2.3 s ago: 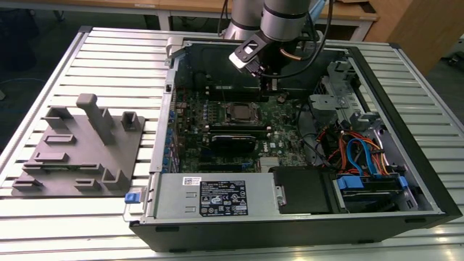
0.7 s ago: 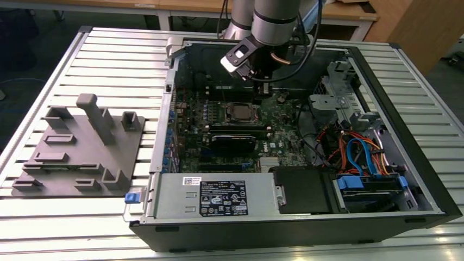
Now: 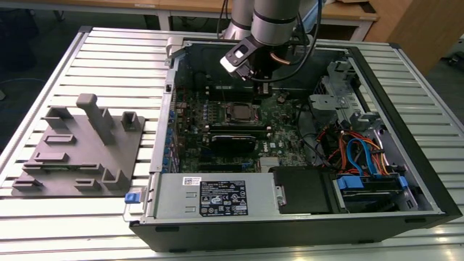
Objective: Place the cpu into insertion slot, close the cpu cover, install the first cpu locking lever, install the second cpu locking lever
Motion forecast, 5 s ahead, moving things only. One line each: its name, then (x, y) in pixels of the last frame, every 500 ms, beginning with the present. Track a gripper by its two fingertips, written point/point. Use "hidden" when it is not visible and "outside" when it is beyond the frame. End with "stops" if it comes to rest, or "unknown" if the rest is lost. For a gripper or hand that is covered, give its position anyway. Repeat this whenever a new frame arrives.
gripper: (255, 107)/(255, 107) (255, 107)/(255, 107) (252, 108)/(252, 108) (245, 109)/(245, 109) (241, 110)/(241, 110) (241, 110)/(241, 110) (241, 110)/(241, 110) (240, 110)/(240, 110) (238, 111)/(238, 111) (235, 113)/(235, 113) (233, 115)/(233, 114)

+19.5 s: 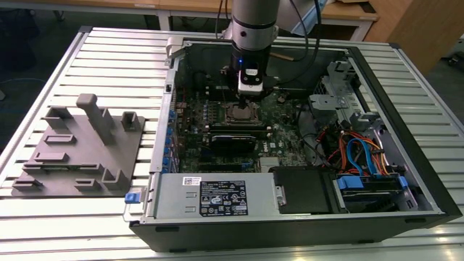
gripper: (242, 110)/(242, 110) (242, 110)/(242, 110) (242, 110)/(242, 110) (242, 110)/(242, 110) (242, 109)/(242, 109) (242, 109)/(242, 109) (241, 109)/(241, 109) (237, 110)/(237, 110) (232, 110)/(232, 110) stops

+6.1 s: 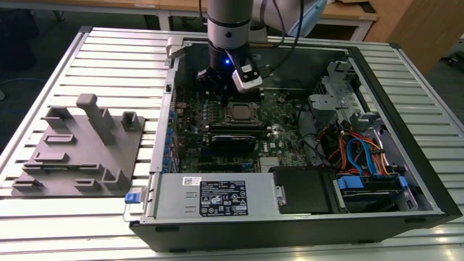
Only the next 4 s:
gripper: (225, 108)/(225, 108) (224, 106)/(224, 106) (224, 104)/(223, 104) (219, 104)/(219, 104) (218, 104)/(218, 104) stops

